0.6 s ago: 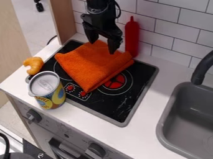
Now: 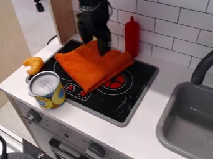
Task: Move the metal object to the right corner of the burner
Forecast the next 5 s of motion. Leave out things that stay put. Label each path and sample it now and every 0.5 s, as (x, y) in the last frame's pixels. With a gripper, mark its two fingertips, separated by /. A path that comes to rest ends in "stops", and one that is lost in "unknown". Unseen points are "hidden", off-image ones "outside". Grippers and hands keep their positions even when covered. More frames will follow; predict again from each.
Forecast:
yellow pineapple can: (47, 90) (47, 90) (47, 90) (47, 90) (47, 90) (47, 90) (48, 90) (51, 90) (56, 91) (64, 93) (68, 96)
black robot gripper: (86, 43)/(102, 55) (61, 41)/(71, 53) (36, 39)/(40, 50) (30, 42)/(26, 59) (28, 52)/(18, 72) (33, 66)/(21, 86) (40, 76)/(28, 94) (44, 77)/(33, 96) (50, 78)/(40, 97) (58, 81)/(47, 100) (61, 86)/(50, 106)

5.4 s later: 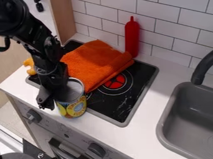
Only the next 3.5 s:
yellow pineapple can: (70, 98) (89, 101) (101, 102) (106, 100) (110, 98) stops
black robot gripper: (63, 89)/(53, 109) (80, 94)/(70, 114) (93, 94)/(84, 114) (99, 93)/(89, 112) (102, 87)/(92, 106) (81, 68)/(74, 86) (60, 57)/(60, 72) (48, 50)/(60, 61)

